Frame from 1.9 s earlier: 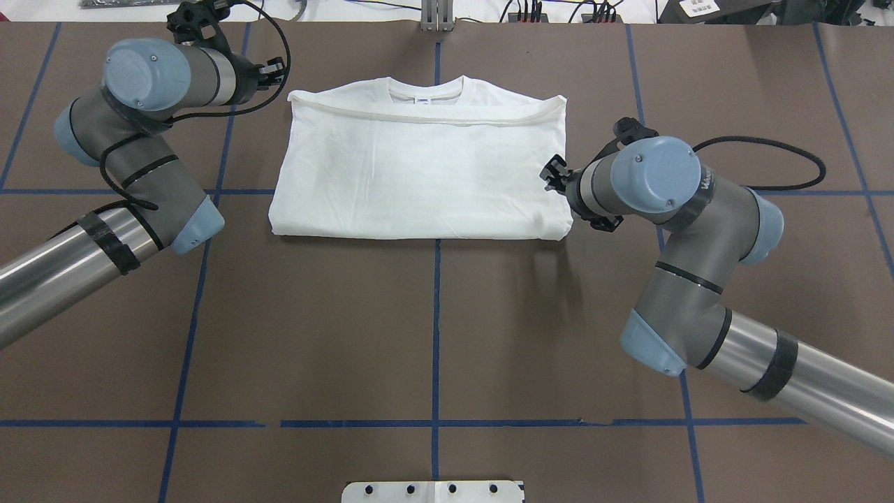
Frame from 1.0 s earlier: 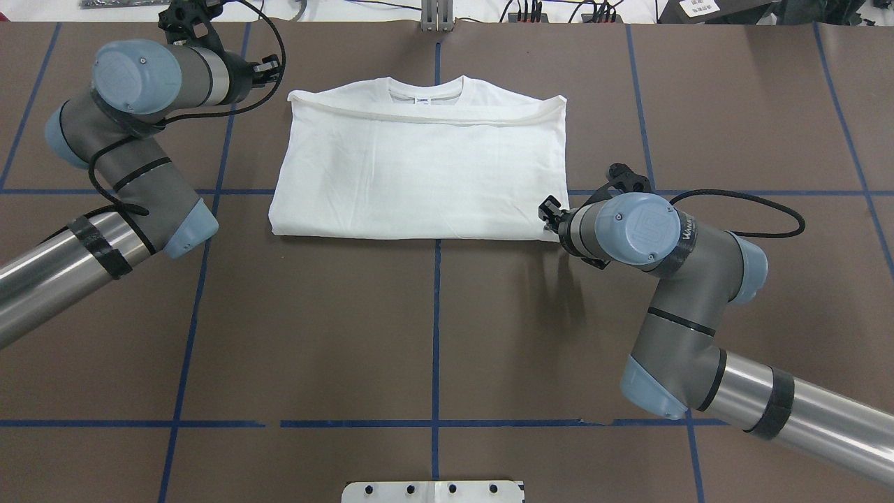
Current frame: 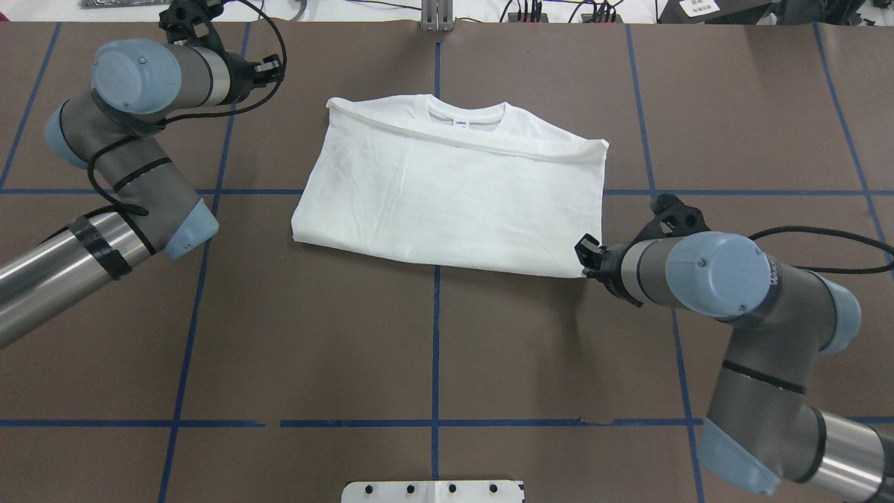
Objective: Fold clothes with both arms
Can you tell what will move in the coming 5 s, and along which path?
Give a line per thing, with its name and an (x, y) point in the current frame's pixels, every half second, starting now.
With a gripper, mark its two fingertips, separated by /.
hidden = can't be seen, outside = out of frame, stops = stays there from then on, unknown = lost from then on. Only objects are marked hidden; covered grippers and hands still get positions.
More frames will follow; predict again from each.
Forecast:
white t-shirt: (454, 189) (487, 264) (520, 339) (527, 356) (527, 356) (527, 356) (527, 356) (510, 342) (471, 300) (443, 265) (439, 254)
robot's left gripper: (265, 80)/(281, 75) (289, 85)/(305, 79) (329, 140)/(347, 128) (353, 220)/(375, 202) (347, 299)/(373, 278) (349, 335)/(374, 314) (347, 333)/(370, 315) (346, 288)/(347, 287) (332, 202)/(333, 202) (344, 120)/(344, 120) (347, 102)/(355, 96)
robot's right gripper: (586, 271)/(587, 271) (578, 402)/(579, 403) outside (582, 491)/outside (568, 322)/(617, 367) (575, 291)/(624, 332) (574, 289)/(623, 330) (573, 290)/(622, 331) (573, 291)/(622, 331) (564, 289)/(612, 329) (533, 297)/(583, 334)

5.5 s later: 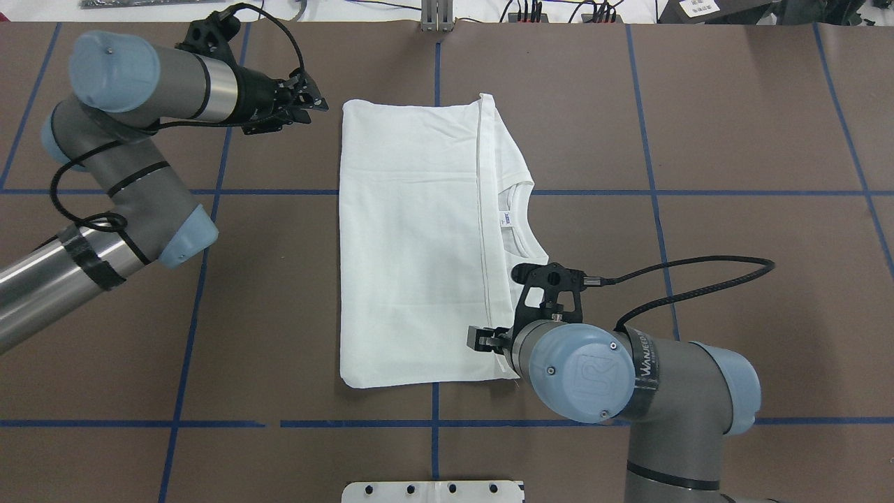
robot's left gripper: (314, 117)/(330, 105) (274, 119)/(291, 106) (268, 119)/(285, 106) (269, 120)/(286, 107) (271, 120)/(288, 107) (271, 119)/(289, 105) (267, 114)/(284, 100) (261, 99)/(278, 85) stops
robot's right gripper: (489, 333)/(546, 341) (485, 364)/(536, 341) (499, 375)/(546, 349) (552, 365)/(599, 338) (555, 363)/(609, 345) (502, 337)/(556, 355) (501, 328)/(537, 371) (510, 338)/(533, 375) (516, 340)/(537, 373) stops

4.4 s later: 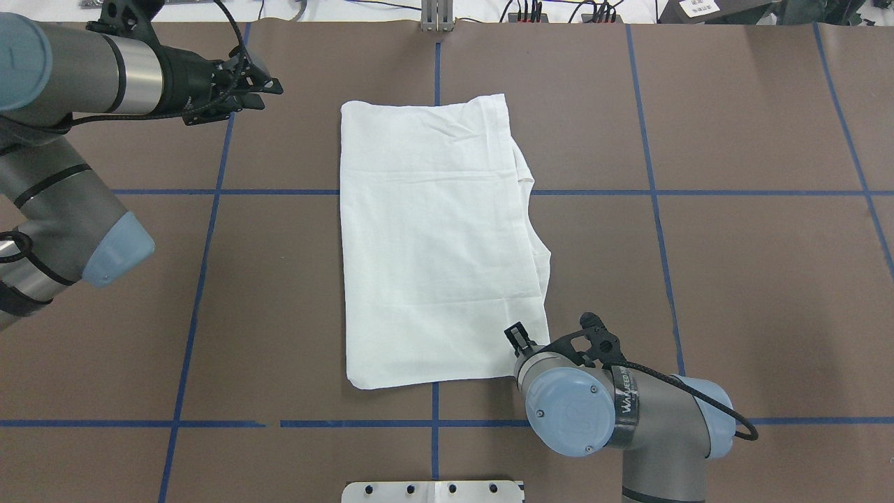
white t-shirt: (440, 243) (440, 243) (440, 243) (440, 243) (440, 243) (441, 243) (441, 243) (447, 253) (453, 263) stops
robot's left gripper: (264, 101)/(281, 87) (265, 102)/(282, 88) (262, 105)/(279, 91) (262, 105)/(279, 91) (262, 105)/(279, 91) (262, 106)/(279, 91) (291, 129)/(308, 113) (339, 213)/(355, 195) (346, 317)/(363, 298) (343, 387)/(363, 366) (351, 405)/(372, 384)
robot's right gripper: (520, 341)/(540, 373) (520, 343)/(540, 375) (519, 342)/(542, 378) (521, 346)/(543, 380) (528, 358)/(534, 368) (527, 361)/(528, 363) (533, 358)/(535, 360) (547, 372)/(548, 374) (547, 380)/(548, 382) stops

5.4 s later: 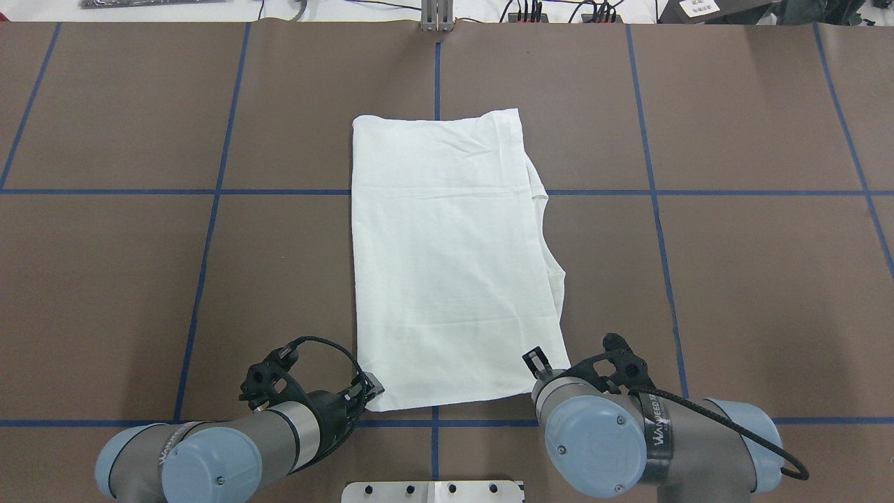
white t-shirt: (453, 263) (455, 266) (465, 283) (468, 270) (470, 258) (470, 241) (467, 232) stops
robot's left gripper: (361, 406)/(381, 386) (374, 396)/(376, 393) (383, 397)/(384, 395) (400, 372)/(401, 370) (397, 267)/(399, 266) (392, 212)/(393, 211) (386, 176)/(389, 173) (323, 125)/(355, 99) (288, 119)/(330, 97) (182, 120)/(229, 120) (43, 114)/(89, 123)
robot's right gripper: (547, 380)/(548, 382) (548, 380)/(549, 382) (557, 410)/(558, 412) (586, 367)/(588, 369) (566, 282)/(568, 284) (552, 218)/(554, 220) (530, 174)/(533, 177) (558, 109)/(589, 131) (620, 91)/(668, 114) (758, 106)/(814, 118) (854, 107)/outside

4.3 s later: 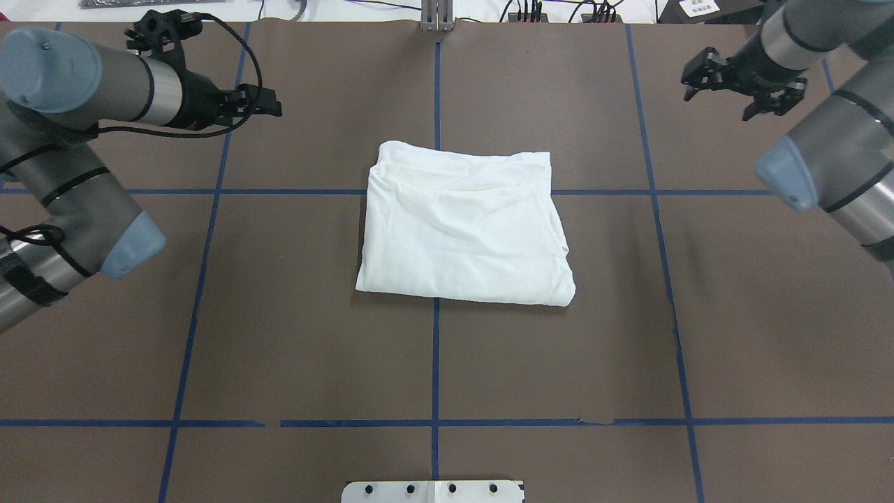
robot's left gripper: (239, 119)/(285, 109) (105, 115)/(151, 120) (17, 116)/(63, 127) (26, 125)/(69, 136) outside/(23, 136) outside outside outside outside outside outside
robot's right gripper: (690, 97)/(743, 115) (818, 111)/(876, 117) (875, 109)/outside outside outside outside outside outside outside outside outside

